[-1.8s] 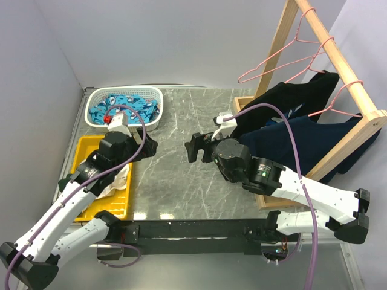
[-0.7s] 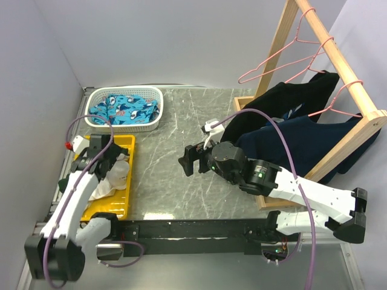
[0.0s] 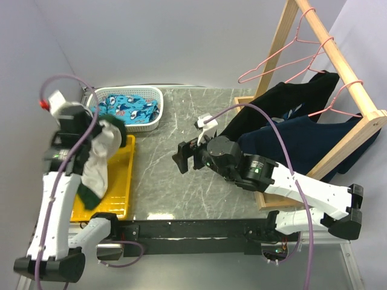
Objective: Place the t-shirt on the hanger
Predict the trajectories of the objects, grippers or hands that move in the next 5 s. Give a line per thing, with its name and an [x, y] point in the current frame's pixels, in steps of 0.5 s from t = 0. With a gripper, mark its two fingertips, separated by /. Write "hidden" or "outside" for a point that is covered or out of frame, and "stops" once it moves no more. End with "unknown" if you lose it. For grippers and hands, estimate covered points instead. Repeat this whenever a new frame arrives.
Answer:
white and green t-shirt: [99, 157] [135, 104] [144, 96] [152, 98] [160, 136] [166, 179] [166, 175] [166, 170] [166, 170] [165, 169] [162, 161]
robot's left gripper: [96, 122]/[96, 122] [118, 71]/[118, 70] [136, 58]/[136, 58] [141, 55]/[142, 55] [149, 126]/[151, 125] [112, 135]/[125, 128] [132, 147]/[140, 145] [130, 149]/[140, 146] [140, 163]/[151, 160] [132, 183]/[145, 180] [144, 184]/[150, 182]
robot's right gripper: [173, 156]/[193, 145] [170, 138]/[192, 128] [172, 132]/[196, 123] [173, 126]/[175, 126] [179, 114]/[179, 114] [148, 168]/[161, 160] [149, 202]/[159, 193] [149, 208]/[162, 199] [169, 195]/[169, 195] [171, 193]/[171, 193] [171, 190]/[171, 190]

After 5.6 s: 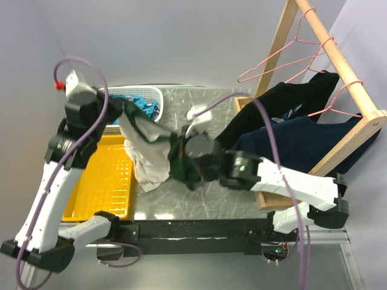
white and green t-shirt: [158, 150] [166, 148] [173, 159] [174, 161] stops
pink wire hanger: [291, 52] [291, 52] [291, 52] [291, 52] [291, 52] [291, 52] [291, 52] [291, 52] [289, 43] [287, 33] [265, 33]
robot's left gripper: [122, 99]/[122, 99] [123, 49]/[123, 49] [129, 129]/[129, 129] [133, 147]/[134, 146] [136, 141]/[143, 135] [132, 129]/[148, 118] [133, 130]/[150, 120] stops
robot's right gripper: [181, 134]/[181, 134] [218, 65]/[218, 65] [186, 143]/[186, 143] [182, 162]/[185, 161] [166, 103]/[183, 100] [231, 52]/[246, 60] [248, 52]/[261, 62] [256, 56]/[270, 67] [259, 55]/[265, 59] [261, 52]/[261, 52] [237, 60]/[237, 60]

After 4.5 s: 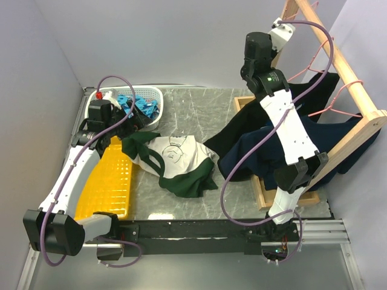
pink wire hanger: [287, 33] [265, 33] [185, 67] [175, 125] [180, 158] [184, 173] [176, 175] [170, 171] [165, 167] [160, 156] [151, 155]
robot's left gripper: [135, 130]/[151, 121] [135, 130]/[151, 121] [127, 139]/[143, 131] [137, 165]/[148, 160] [138, 162]/[148, 157] [137, 150]/[141, 147] [140, 147]/[140, 147] [140, 145]/[140, 145] [140, 141]/[140, 140] [143, 138]/[143, 138] [131, 137]/[140, 137]
robot's right gripper: [261, 52]/[261, 52] [237, 60]/[237, 60] [180, 93]/[180, 93] [170, 153]/[170, 153] [196, 178]/[196, 178] [203, 190]/[203, 190] [190, 194]/[190, 194] [184, 192]/[184, 192] [177, 188]/[177, 188] [168, 173]/[168, 173] [159, 170]/[159, 170]

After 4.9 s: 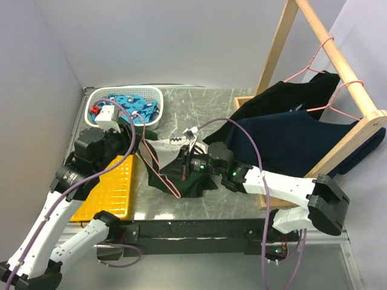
pink wire hanger: [152, 155] [147, 155] [147, 155] [147, 152] [149, 151] [151, 151] [151, 151] [150, 148] [141, 138] [134, 136] [130, 135]
robot's left gripper: [132, 135]/[141, 136] [127, 138]/[141, 142] [136, 129]/[147, 131] [133, 126]/[134, 126] [136, 125]/[137, 125] [137, 125]/[138, 125] [138, 125]/[139, 125] [138, 124]/[138, 124] [125, 115]/[126, 115] [107, 113]/[108, 113] [103, 115]/[104, 114]
robot's right gripper: [160, 170]/[160, 170] [155, 168]/[155, 168] [155, 168]/[155, 168] [160, 160]/[167, 157] [159, 179]/[171, 173] [140, 188]/[154, 181] [145, 182]/[156, 176] [163, 176]/[163, 176] [166, 169]/[166, 169] [170, 163]/[170, 163] [180, 152]/[180, 152]

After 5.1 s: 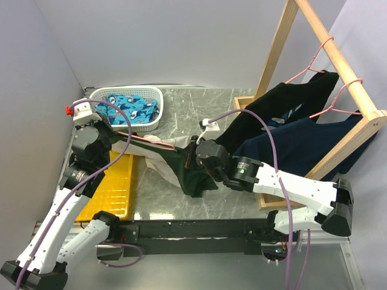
white and green t-shirt: [171, 159] [170, 159] [169, 158] [171, 150] [171, 143] [179, 166] [171, 168] [158, 173] [155, 178] stops
pink wire hanger: [129, 135] [131, 133] [133, 123] [139, 110] [145, 90] [156, 113] [146, 124] [144, 126] [148, 131] [151, 133] [155, 134]
robot's left gripper: [102, 115]/[103, 115] [104, 113]/[104, 113] [118, 101]/[119, 101] [133, 87]/[134, 87] [141, 48]/[142, 48] [168, 84]/[169, 85] [156, 96]/[157, 97] [157, 114]/[157, 115] [164, 119]/[164, 120] [167, 121]/[167, 122] [170, 109]/[167, 125]
robot's right gripper: [182, 151]/[182, 151] [182, 146]/[182, 146] [159, 138]/[159, 138] [161, 116]/[165, 115] [186, 107]/[208, 96] [185, 123]/[202, 107] [181, 120]/[192, 110] [175, 118]/[184, 104] [170, 124]/[169, 99] [167, 137]/[161, 124] [170, 137]/[170, 137]

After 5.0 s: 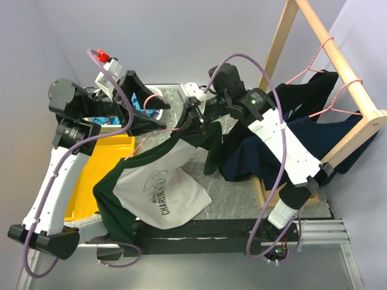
white and green t-shirt: [155, 181] [162, 172] [169, 159] [171, 160] [174, 164] [175, 167] [175, 167] [177, 171] [174, 170] [166, 157] [174, 128]
pink wire hanger: [155, 134] [162, 128] [170, 110] [173, 112] [176, 118] [178, 123] [180, 126] [180, 133] [178, 128] [170, 104] [179, 68]
robot's left gripper: [170, 106]/[167, 125] [145, 103]/[159, 123] [128, 126]/[145, 144] [133, 136]/[145, 149] [142, 150]/[148, 159] [142, 151]/[148, 160] [129, 150]/[141, 168] [141, 167]/[144, 175] [143, 166]/[144, 167] [136, 146]/[137, 146] [150, 107]/[151, 107]
robot's right gripper: [171, 137]/[171, 137] [181, 131]/[181, 131] [187, 114]/[187, 113] [189, 115]/[189, 115] [193, 121]/[193, 120] [194, 124]/[194, 124] [196, 127]/[196, 127] [195, 133]/[195, 133] [195, 132]/[194, 127] [178, 106]/[194, 84] [208, 91]/[232, 84]

